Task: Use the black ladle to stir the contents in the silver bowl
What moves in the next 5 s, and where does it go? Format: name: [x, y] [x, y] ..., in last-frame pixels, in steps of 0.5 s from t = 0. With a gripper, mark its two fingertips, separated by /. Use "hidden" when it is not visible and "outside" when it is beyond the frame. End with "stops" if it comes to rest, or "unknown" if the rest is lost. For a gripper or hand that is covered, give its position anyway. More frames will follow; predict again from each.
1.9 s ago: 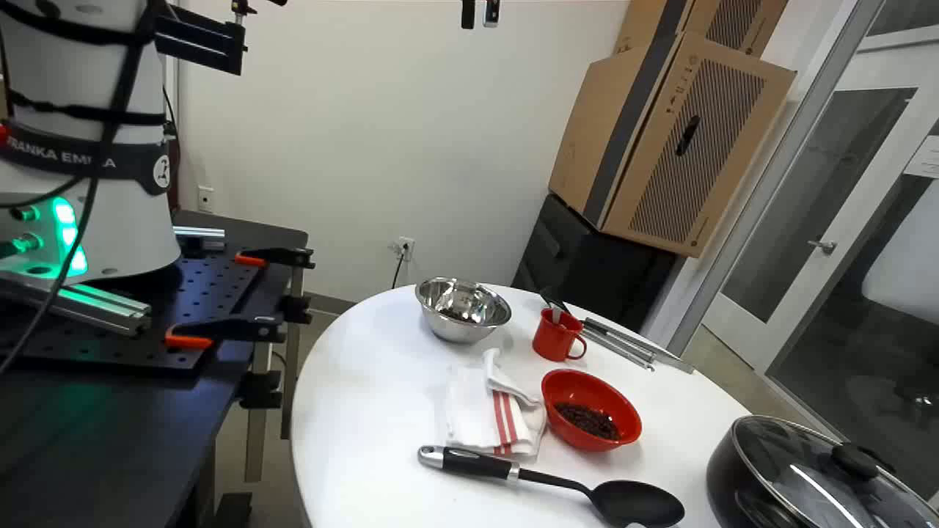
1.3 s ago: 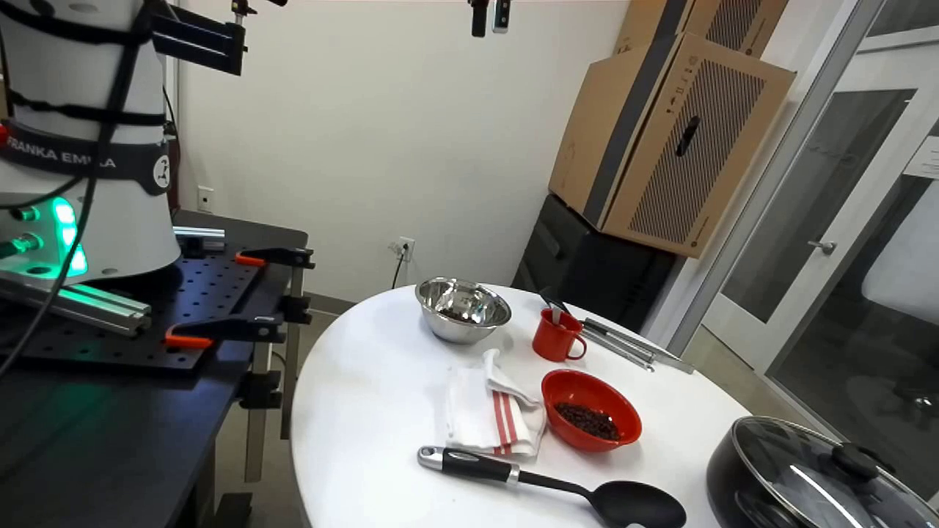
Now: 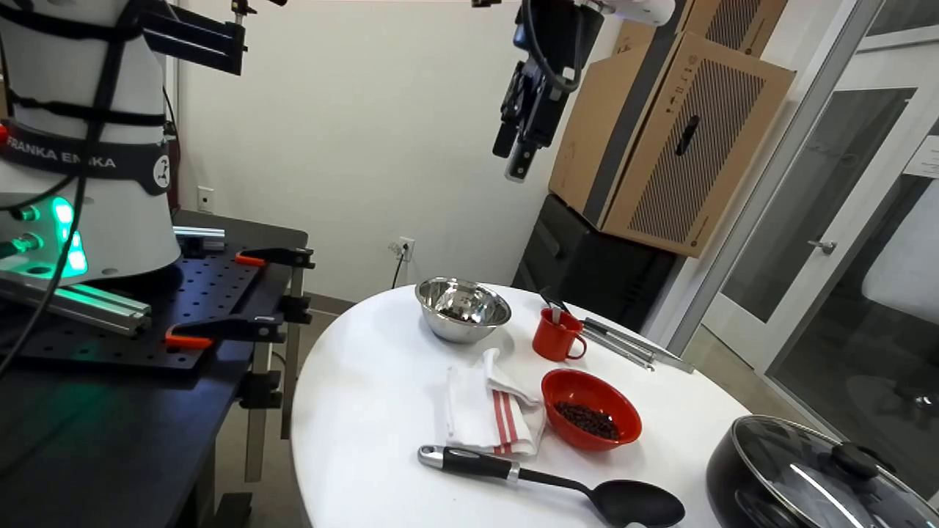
gripper: [514, 183]/[501, 160] [499, 238]/[496, 209] [463, 345]/[474, 301] [455, 425]/[461, 371] [457, 430]/[462, 375] [443, 450]/[448, 394] [451, 477]/[452, 420] [457, 498]/[458, 441] [466, 506]/[467, 450] [463, 503]/[464, 452] [461, 495]/[462, 470]

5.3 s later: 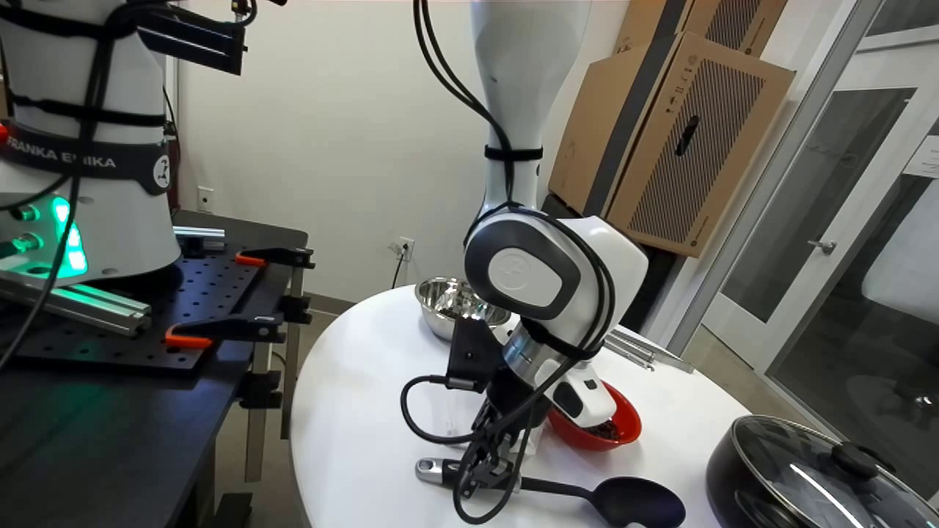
black ladle: [558, 488] [570, 483] [585, 416] [572, 349] [520, 307] [483, 289] [468, 284] [472, 279] [463, 270] [458, 272] [458, 279]
gripper: [462, 495]/[463, 476] [471, 490]/[471, 471] [509, 437]/[505, 419] [513, 376]/[497, 363] [500, 325]/[479, 318] [461, 307]/[438, 299] [459, 305]/[436, 296] [469, 297]/[445, 289] [476, 271]/[452, 265] [469, 276]/[446, 269] [468, 282]/[446, 274]

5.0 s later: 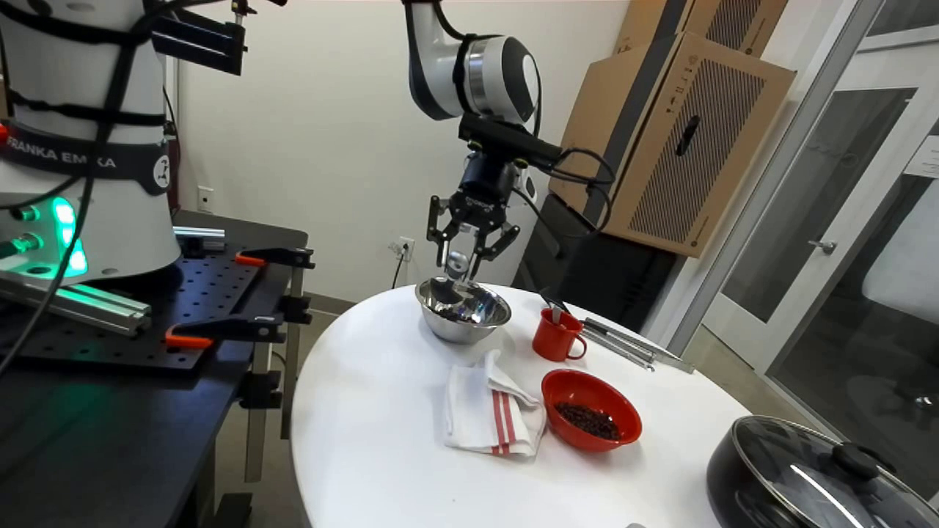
black ladle: [458, 279] [457, 278] [464, 273] [471, 265] [472, 262] [470, 268] [468, 273] [472, 272] [478, 271] stops
gripper: [468, 282]/[446, 274] [467, 283]/[445, 275] [478, 279]/[457, 272] [496, 259]/[474, 252] [502, 253]/[482, 246] [504, 260]/[485, 253] [500, 261]/[482, 254] [504, 258]/[486, 251] [511, 252]/[492, 246] stops

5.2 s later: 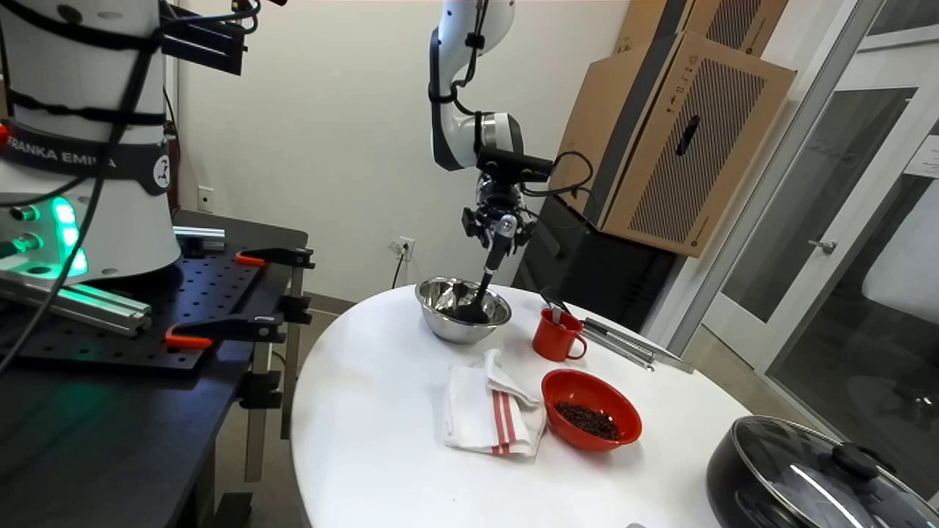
black ladle: [486, 276] [481, 271] [483, 265] [484, 260] [475, 260] [473, 260] [478, 263] [483, 266] stops
gripper: [513, 253]/[494, 250] [507, 247]/[489, 244] [512, 234]/[493, 231] [515, 224]/[495, 221] [507, 224]/[489, 221] [501, 227]/[484, 224] [506, 230]/[488, 228] [514, 240]/[496, 238] [510, 241]/[492, 239] [512, 238]/[494, 236] [517, 236]/[498, 234]

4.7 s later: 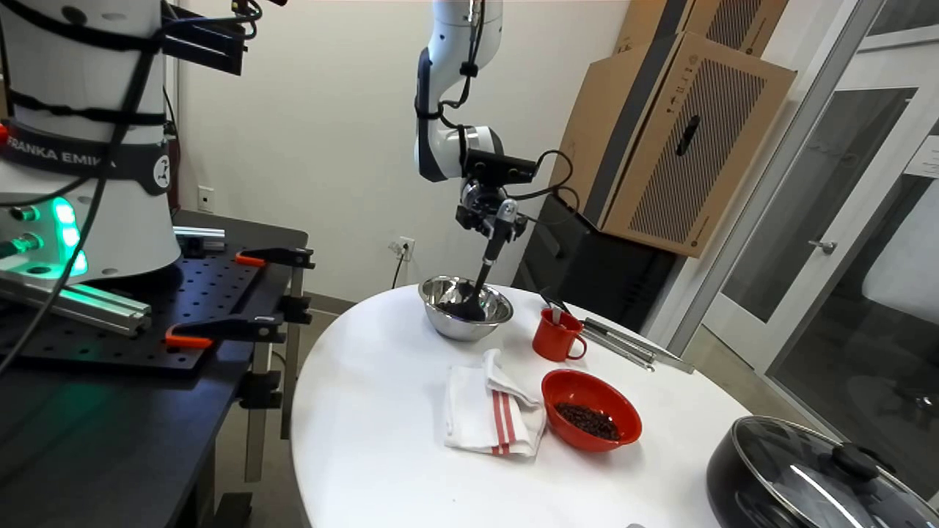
gripper: [514, 238]/[495, 236] [518, 234]/[499, 233] [512, 231]/[494, 232] [505, 232]/[487, 233] [500, 230]/[482, 229] [508, 220]/[490, 219] [511, 221]/[492, 222] [507, 226]/[488, 228] [503, 233]/[486, 235] stops

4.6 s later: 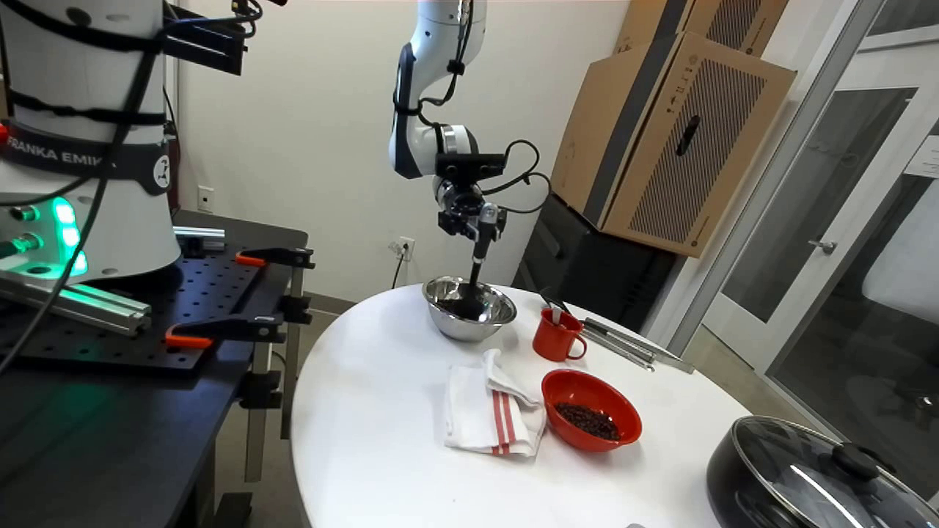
black ladle: [477, 265] [481, 263] [484, 261] [486, 264] [486, 266] [485, 270] [480, 271] [490, 265] [503, 247] [513, 216] [520, 202]
gripper: [499, 237]/[482, 239] [502, 233]/[484, 234] [509, 229]/[490, 229] [506, 234]/[487, 235] [504, 234]/[486, 237] [504, 239]/[486, 243] [502, 244]/[484, 246] [510, 239]/[492, 240] [527, 211]/[509, 213] [539, 162]/[521, 164] [548, 142]/[532, 142]

